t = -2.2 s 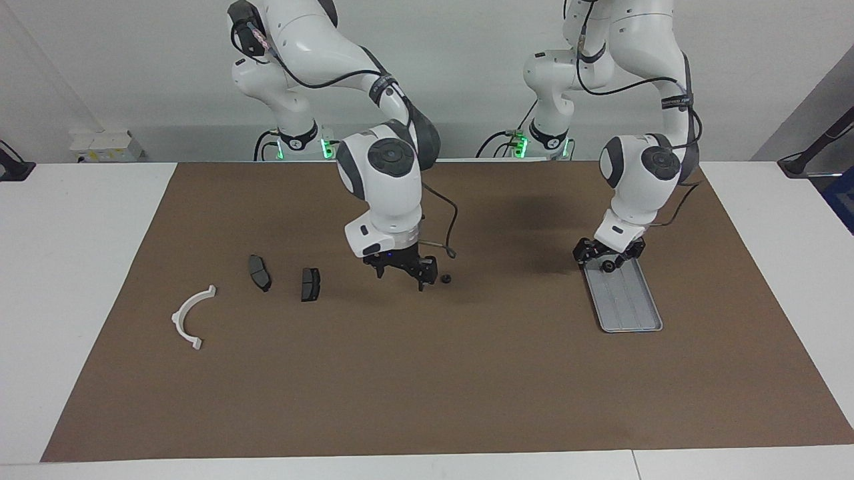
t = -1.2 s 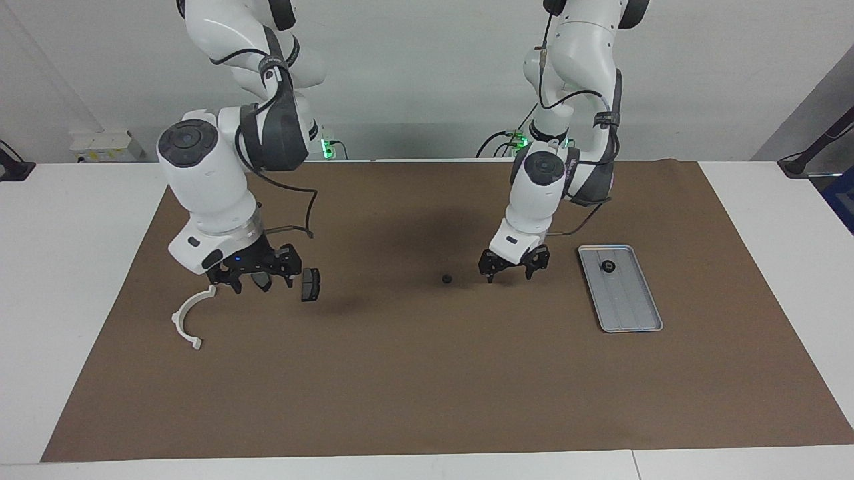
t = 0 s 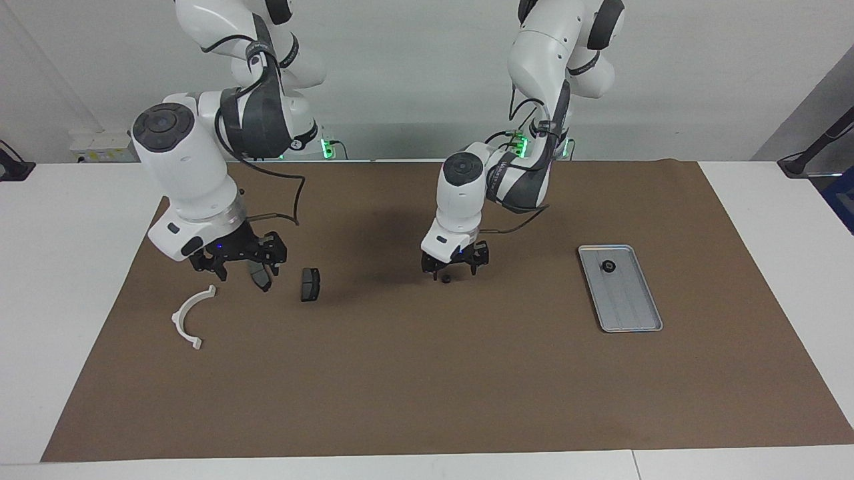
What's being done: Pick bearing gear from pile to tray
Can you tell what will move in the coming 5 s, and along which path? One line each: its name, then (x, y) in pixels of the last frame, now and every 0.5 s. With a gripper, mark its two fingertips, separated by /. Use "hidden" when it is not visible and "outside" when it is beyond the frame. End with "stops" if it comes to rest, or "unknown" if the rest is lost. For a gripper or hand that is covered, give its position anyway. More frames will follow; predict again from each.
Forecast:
robot's left gripper: (436, 279)/(471, 274) (432, 285)/(466, 279) (432, 286)/(466, 281) (433, 287)/(467, 281) (437, 286)/(471, 280) (433, 286)/(468, 281) (431, 286)/(466, 281) (431, 285)/(466, 280) (432, 284)/(466, 279) (433, 285)/(465, 280) (440, 284)/(456, 282)
robot's right gripper: (226, 276)/(274, 272) (215, 267)/(264, 263) (204, 202)/(254, 199) (204, 191)/(254, 188) stops

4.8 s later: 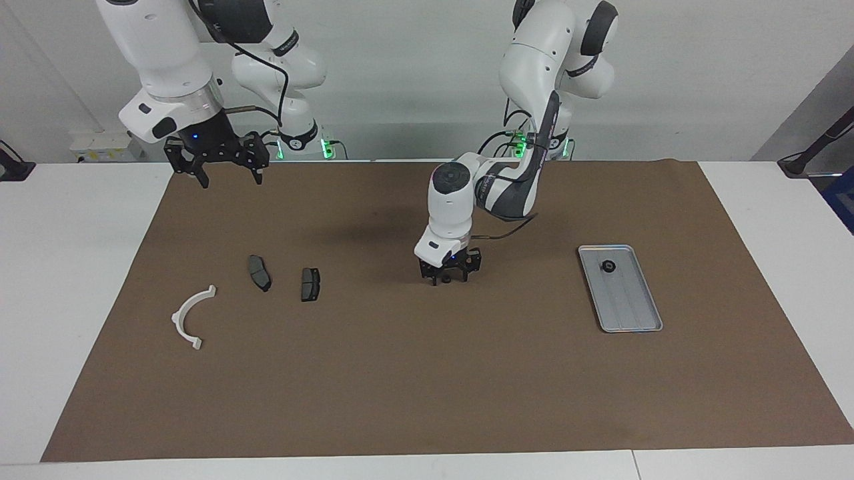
small black bearing gear: (446, 279) (448, 279) (531, 273) (677, 273) (674, 296) (650, 309) (633, 308) (625, 304) (619, 301) stops
robot's left gripper: (435, 285)/(463, 280) (445, 284)/(454, 283) (513, 278)/(523, 276) (687, 270)/(698, 269) (665, 305)/(674, 304) (643, 313)/(652, 312) (628, 309)/(637, 308) (625, 306)/(634, 304) (618, 304)/(627, 303) (618, 304)/(627, 303) (614, 303)/(640, 300)

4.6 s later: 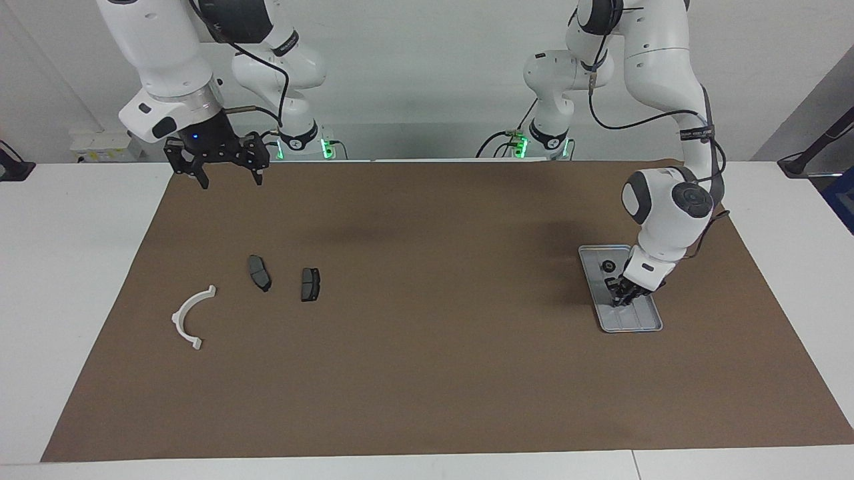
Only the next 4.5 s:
robot's left gripper: (619, 304)/(627, 303) (615, 302)/(648, 297) (682, 264)/(721, 256) (682, 164)/(722, 157) (659, 179)/(699, 172) (670, 177)/(710, 170) (666, 177)/(706, 171) (665, 178)/(705, 172) (657, 178)/(698, 174) (655, 178)/(695, 174)

